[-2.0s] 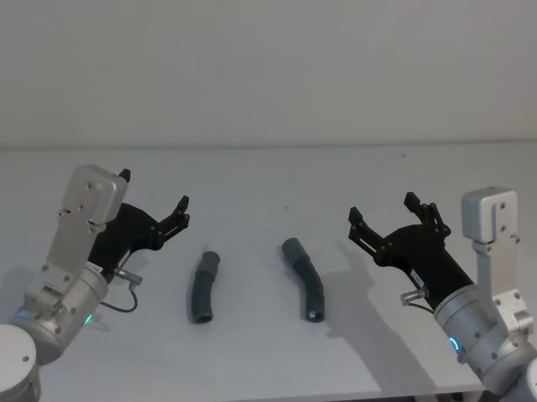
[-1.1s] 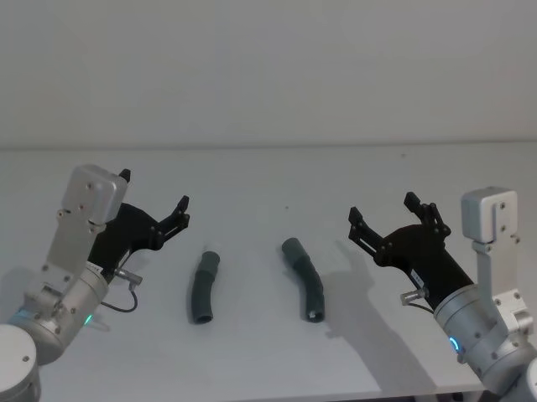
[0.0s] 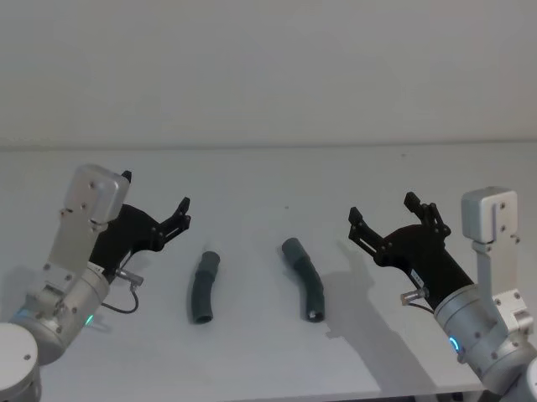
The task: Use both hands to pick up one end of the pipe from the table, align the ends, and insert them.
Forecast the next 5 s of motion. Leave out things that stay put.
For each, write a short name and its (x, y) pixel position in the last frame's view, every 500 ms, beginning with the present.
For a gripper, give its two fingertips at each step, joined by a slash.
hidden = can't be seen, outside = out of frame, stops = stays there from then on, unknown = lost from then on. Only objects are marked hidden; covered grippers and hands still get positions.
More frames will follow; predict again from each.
robot's left gripper: (131, 173)/(186, 200) (141, 191)/(194, 217) (146, 217)/(199, 241) (148, 231)/(201, 254) (163, 244)/(215, 266) (176, 251)/(227, 273) (183, 253)/(233, 274) (182, 262)/(232, 278) (188, 265)/(234, 279) (200, 269)/(224, 276) (204, 270)/(220, 275)

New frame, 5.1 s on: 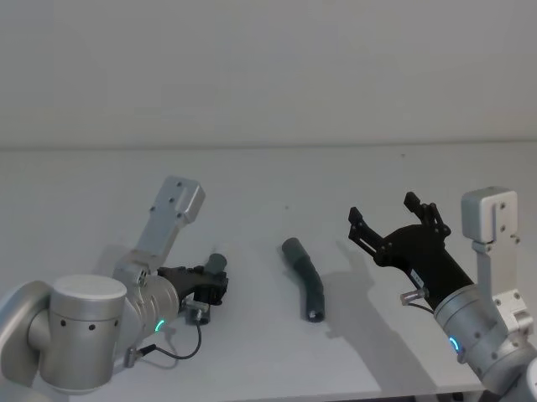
robot's right gripper: (353, 210)/(407, 194) (350, 210)/(403, 190) (332, 212)/(379, 181) (324, 220)/(369, 193) (316, 237)/(364, 218) (302, 260)/(350, 240) (291, 270)/(338, 247) (293, 276)/(338, 253) (292, 273)/(336, 251) (293, 278)/(333, 257) (301, 276)/(323, 265)

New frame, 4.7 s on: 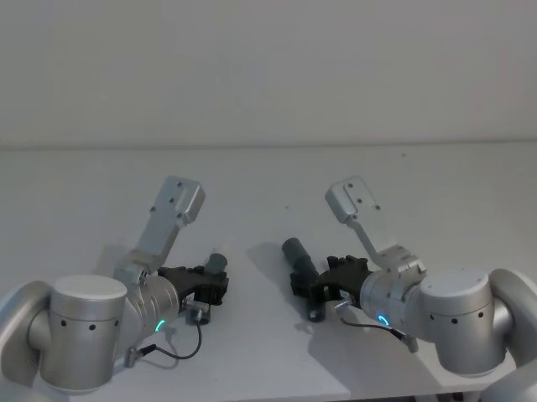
gray hose with white connector: (206, 286) (206, 286) (206, 286) (201, 283) (196, 280) (193, 276) (211, 274) (234, 278) (239, 282) (240, 284) (241, 286)
gray corrugated hose: (307, 279) (315, 276) (317, 275) (318, 271) (318, 268) (321, 267) (330, 270) (336, 275) (346, 278) (356, 280) (367, 281)
robot's left gripper: (204, 270)/(220, 275) (204, 270)/(220, 275) (204, 270)/(220, 275) (204, 267)/(221, 273) (202, 261)/(216, 269) (196, 261)/(208, 273) (214, 259)/(224, 273) (241, 266)/(249, 282) (247, 270)/(254, 286) (245, 269)/(250, 285) (250, 274)/(254, 291)
robot's right gripper: (295, 278)/(329, 260) (306, 275)/(320, 268) (309, 275)/(318, 270) (303, 275)/(313, 269) (302, 261)/(310, 253) (310, 266)/(317, 256) (320, 272)/(326, 261) (324, 278)/(329, 268) (328, 286)/(333, 275) (348, 287)/(352, 276) (357, 286)/(361, 274)

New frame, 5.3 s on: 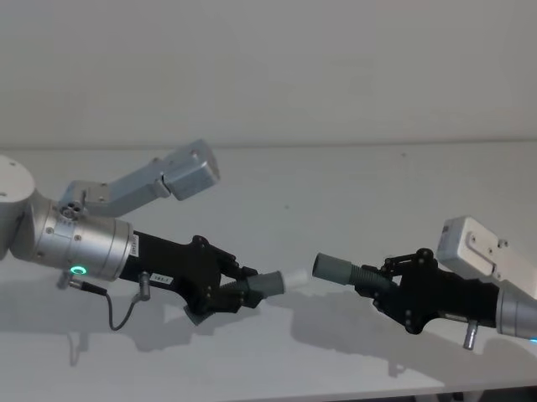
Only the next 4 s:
gray hose with white connector: (246, 291) (249, 295) (251, 297) (254, 298) (259, 297) (259, 297) (255, 305) (252, 315) (261, 309)
gray corrugated hose: (368, 281) (369, 289) (373, 295) (375, 297) (376, 299) (373, 301) (370, 302) stops
robot's left gripper: (256, 279)/(259, 297) (260, 284)/(263, 301) (261, 286)/(264, 304) (264, 287)/(266, 305) (269, 286)/(272, 304) (269, 285)/(272, 302) (264, 296)/(265, 314) (261, 303)/(263, 321) (273, 298)/(275, 315)
robot's right gripper: (358, 286)/(362, 273) (359, 294)/(362, 281) (364, 301)/(367, 288) (367, 305)/(369, 291) (368, 306)/(370, 293) (363, 309)/(365, 295) (359, 309)/(361, 295) (358, 307)/(360, 293) (357, 312)/(358, 298)

